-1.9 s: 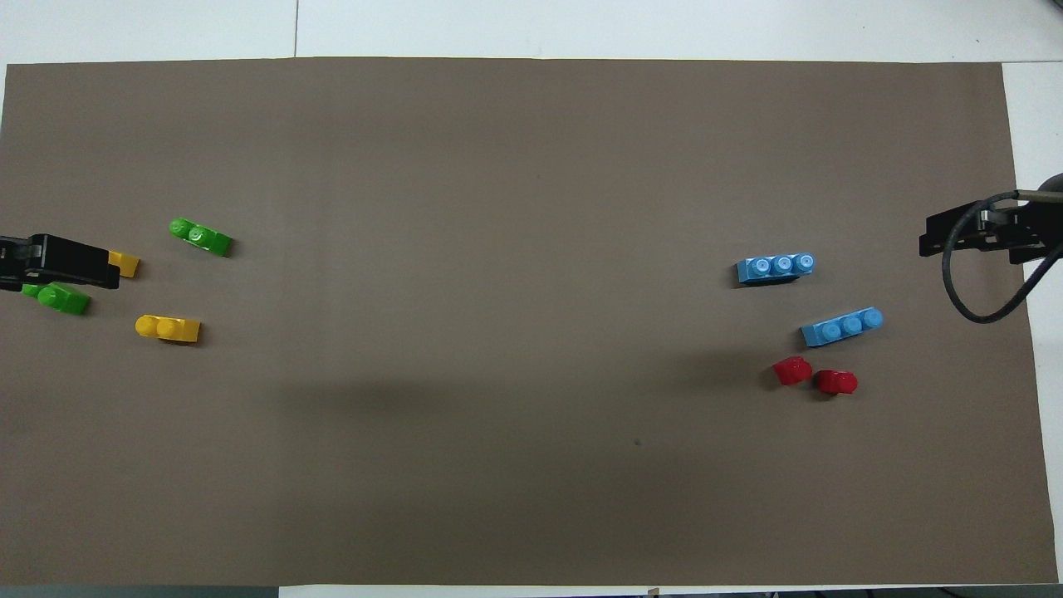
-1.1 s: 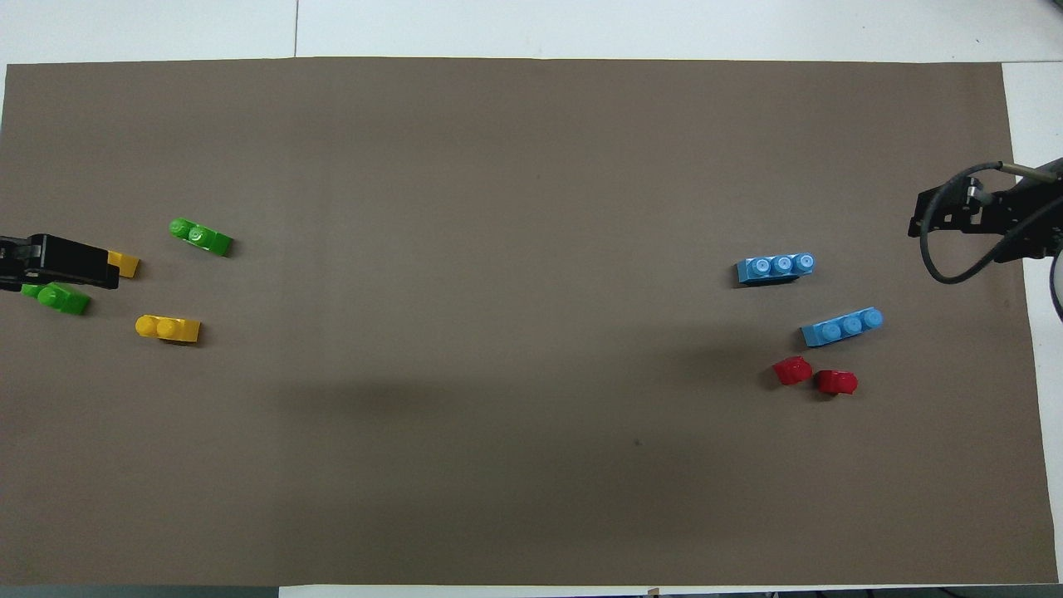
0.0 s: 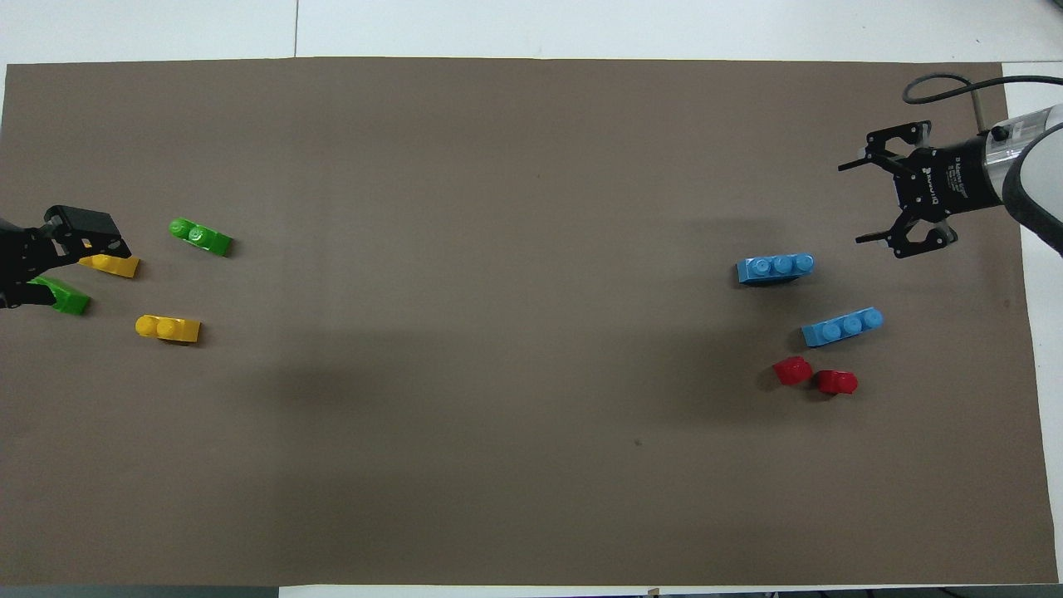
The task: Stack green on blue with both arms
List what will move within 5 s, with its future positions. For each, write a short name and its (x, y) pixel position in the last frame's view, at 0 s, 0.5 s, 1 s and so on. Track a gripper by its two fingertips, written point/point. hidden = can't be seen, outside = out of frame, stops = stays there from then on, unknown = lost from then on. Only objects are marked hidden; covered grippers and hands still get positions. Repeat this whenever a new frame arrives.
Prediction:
green toy brick: (201, 238) (201, 238) (201, 238) (201, 238) (201, 238) (201, 238) (201, 238) (201, 236) (202, 232) (222, 232) (289, 244)
long blue toy brick: (776, 267) (776, 267) (776, 267) (776, 267) (776, 267) (776, 267) (776, 267) (777, 265) (781, 254) (707, 237) (581, 235)
robot's left gripper: (117, 248)/(46, 292) (137, 235)/(84, 285) (163, 226)/(127, 280) (183, 207)/(160, 263) (193, 204)/(173, 258) (196, 204)/(176, 258) (195, 207)/(176, 256) (192, 220)/(185, 238) (196, 212)/(188, 232) (214, 212)/(208, 233) (269, 226)/(265, 250)
robot's right gripper: (859, 235)/(843, 170) (827, 268)/(807, 209) (822, 275)/(801, 218) (838, 292)/(818, 236) (822, 292)/(809, 235) (814, 293)/(805, 237) (807, 297)/(799, 241) (798, 285)/(794, 251) (805, 256)/(803, 234) (722, 231)/(719, 209) (602, 250)/(600, 227)

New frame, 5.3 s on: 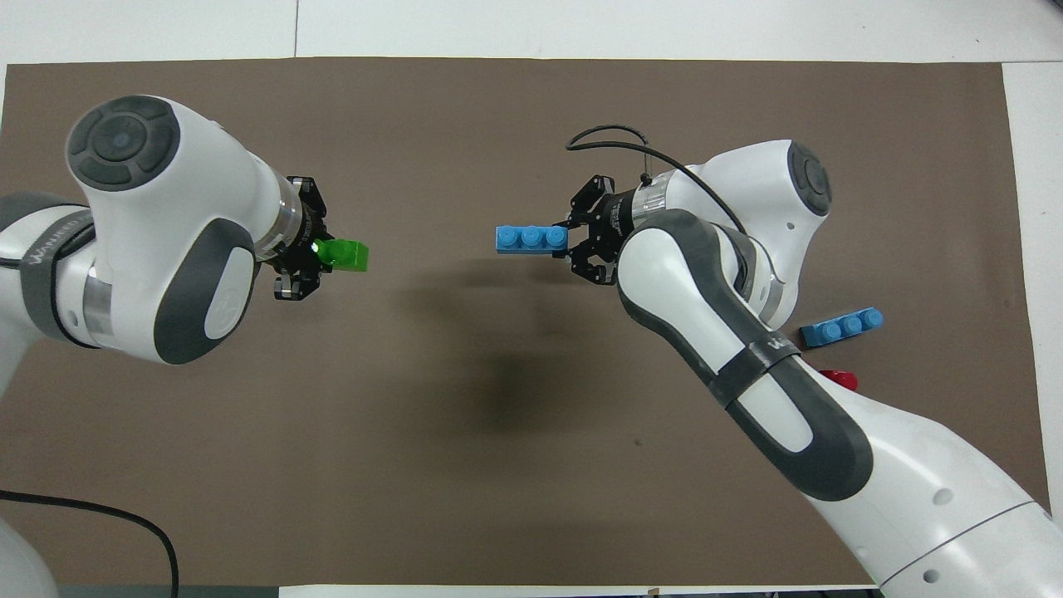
green toy brick: (339, 254) (398, 270) (450, 289) (463, 301) (472, 299) (468, 287) (465, 274) (472, 273) stops
long blue toy brick: (531, 239) (487, 268) (485, 277) stops
robot's left gripper: (322, 239)/(320, 264) (383, 258)/(383, 282) (436, 278)/(437, 302) (450, 288)/(450, 311) (464, 289)/(464, 311) (458, 277)/(458, 299) (453, 259)/(454, 281) (458, 261)/(459, 282) (464, 264)/(465, 285) (456, 244)/(456, 297) (426, 227)/(428, 290)
robot's right gripper: (559, 252)/(559, 229) (513, 280)/(513, 258) (513, 289)/(513, 268) (513, 294)/(513, 273) (514, 294)/(514, 273) (516, 290)/(516, 269) (516, 290)/(516, 269) (515, 290)/(516, 269) (515, 290)/(515, 269) (514, 290)/(516, 269) (523, 303)/(527, 251)

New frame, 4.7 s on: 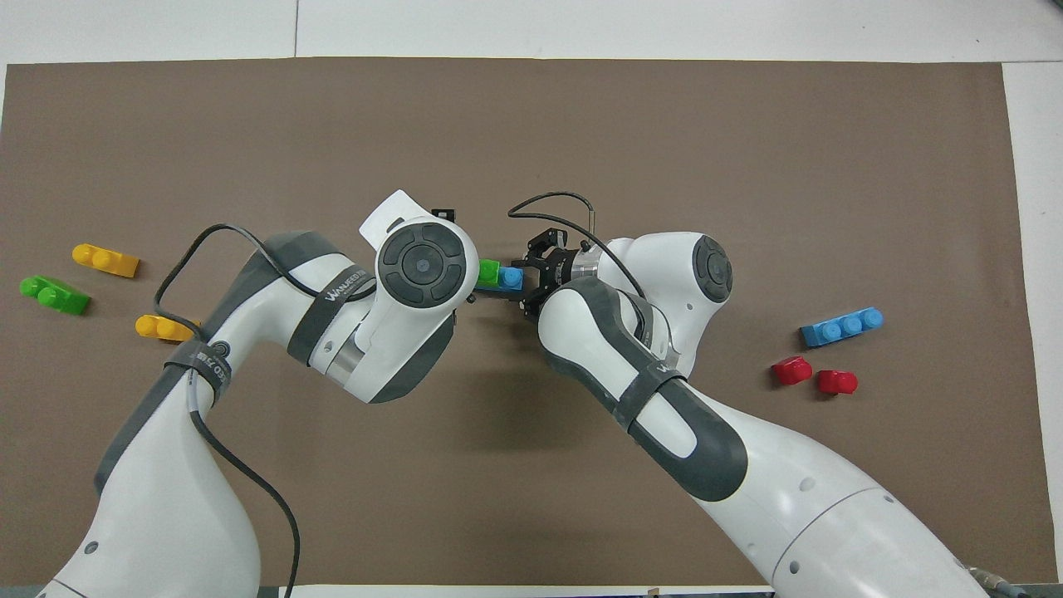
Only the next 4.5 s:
robot's left gripper: (446, 235)/(447, 296) (416, 222)/(418, 286) (374, 208)/(372, 272) (322, 206)/(304, 267) (266, 212)/(224, 263) (185, 235)/(114, 263) (157, 261)/(78, 279) (145, 270)/(62, 289) (136, 285)/(47, 301) (142, 284)/(54, 301)
robot's right gripper: (515, 295)/(517, 265) (531, 297)/(536, 245) (612, 271)/(614, 214) (730, 256)/(706, 194) (836, 269)/(783, 218) (924, 270)/(847, 241) (1001, 276)/(913, 266) (1015, 276)/(924, 269) (1024, 266)/(931, 264) (1024, 265)/(932, 263)

